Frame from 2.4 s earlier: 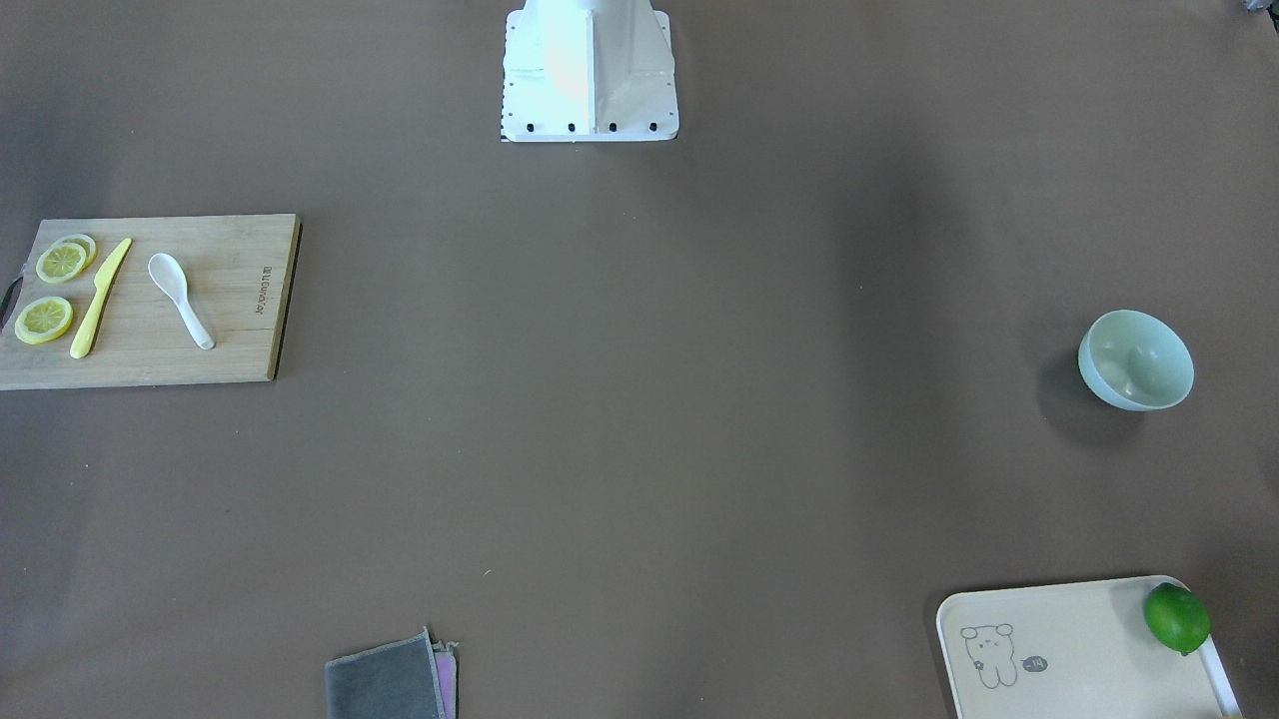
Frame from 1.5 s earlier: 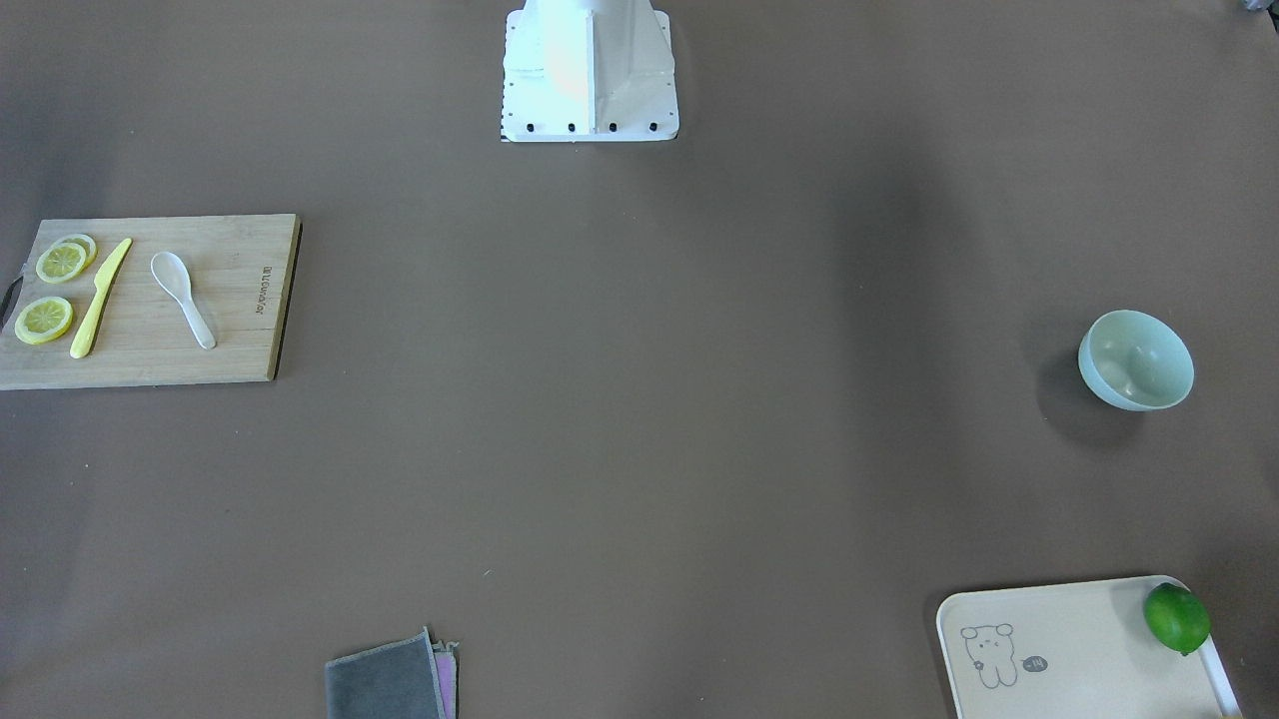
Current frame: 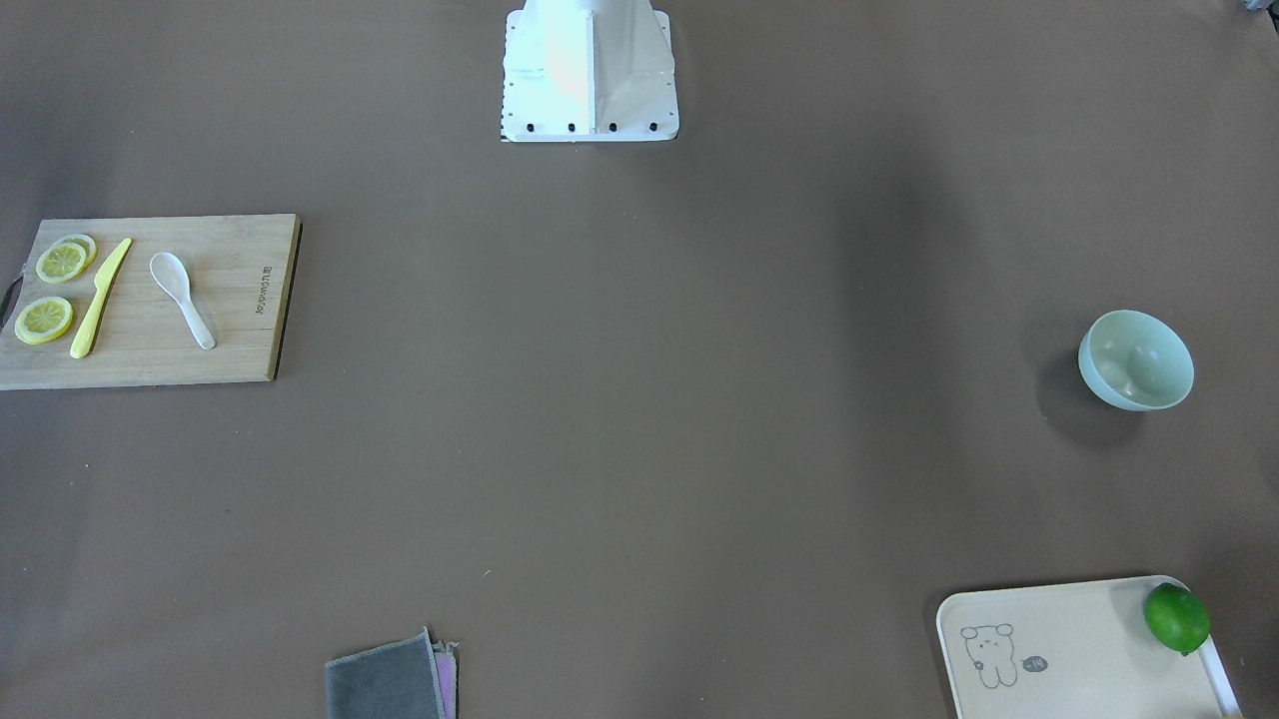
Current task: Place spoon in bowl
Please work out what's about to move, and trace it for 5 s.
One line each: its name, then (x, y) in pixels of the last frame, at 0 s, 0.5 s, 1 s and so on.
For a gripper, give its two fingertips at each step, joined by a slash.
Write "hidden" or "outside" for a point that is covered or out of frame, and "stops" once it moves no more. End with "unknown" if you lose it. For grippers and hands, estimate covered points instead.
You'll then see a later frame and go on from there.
pale green bowl: (1135, 359) (1135, 359) (1135, 359) (1135, 359) (1135, 359) (1134, 359) (1134, 359) (1122, 361) (1088, 366) (976, 362) (826, 354)
robot's left gripper: outside outside outside outside/(1277, 322) outside/(1229, 338) (1244, 358)/(1180, 339) (1201, 359)/(1142, 339) (1171, 360)/(1147, 351) (1143, 363)/(1140, 362) (1006, 385)/(1003, 384) (760, 358)/(757, 357)

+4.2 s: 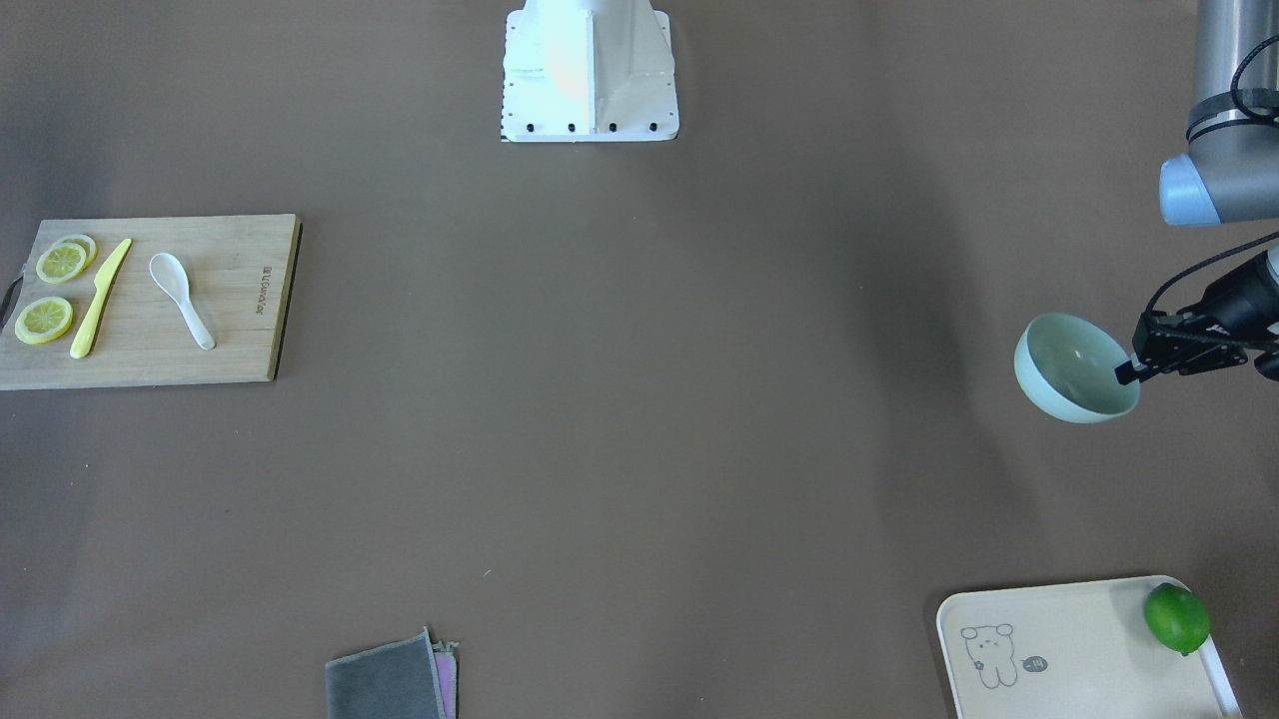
pale green bowl: (1077, 367) (928, 360) (779, 352) (629, 344) (620, 353) (618, 364) stops
robot's left gripper: (1126, 375)/(1123, 374) (916, 375)/(914, 374) (716, 350)/(713, 350) (675, 346)/(672, 346) (673, 364)/(662, 362) (729, 360)/(662, 350) (823, 371)/(752, 355) (852, 380)/(780, 363) (866, 384)/(793, 366) stops
robot's right gripper: outside outside outside (49, 293)/outside (96, 291)/(21, 319) (124, 294)/(49, 322) (194, 308)/(122, 340) (217, 310)/(154, 342) (220, 310)/(171, 336) (218, 314)/(184, 332) (223, 314)/(191, 331)

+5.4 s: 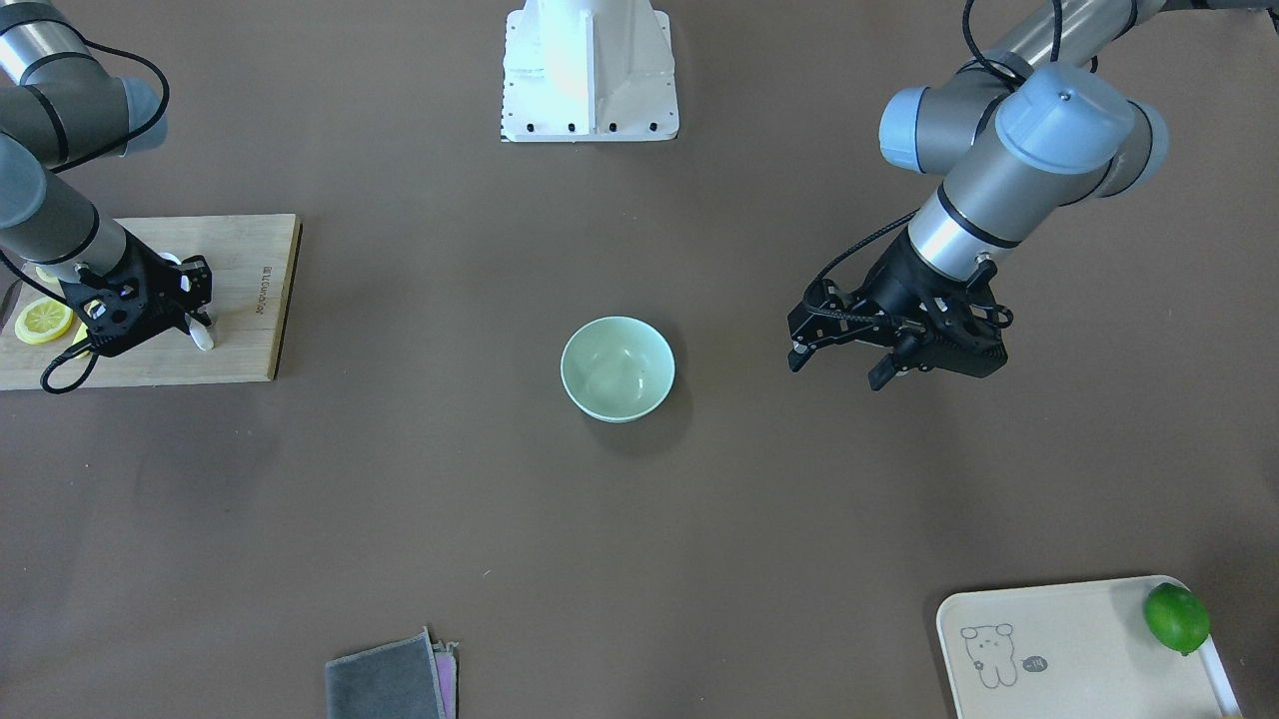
white spoon: (180, 298) (193, 286) (289, 299) (439, 328) (538, 341) (571, 352) (603, 362) (616, 371) (618, 381) (619, 390) (620, 391)
robot's left gripper: (868, 384)/(795, 366) (867, 383)/(793, 364) (874, 383)/(801, 365) (1058, 405)/(977, 384) (1272, 387)/(1183, 376) outside/(1228, 368) outside/(1233, 375) outside/(1235, 378) outside/(1235, 380) outside/(1238, 379) outside/(1241, 369)
robot's right gripper: (215, 322)/(202, 328) (221, 313)/(208, 320) (289, 312)/(274, 318) (454, 368)/(438, 371) (584, 378)/(568, 380) (604, 386)/(589, 388) (627, 396)/(611, 398) (634, 412)/(619, 415) (654, 414)/(595, 423) (406, 424)/(319, 448) (74, 400)/outside

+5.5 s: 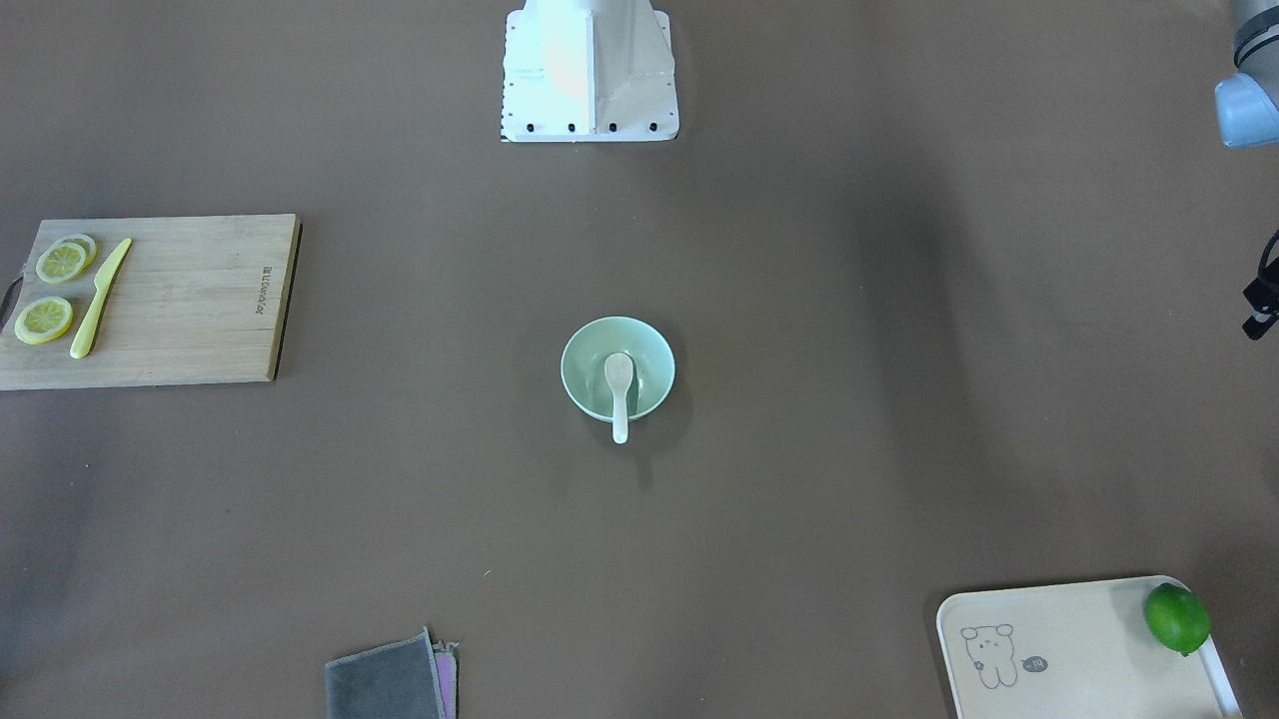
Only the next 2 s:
robot's left gripper: outside/(1254, 331) outside outside outside outside

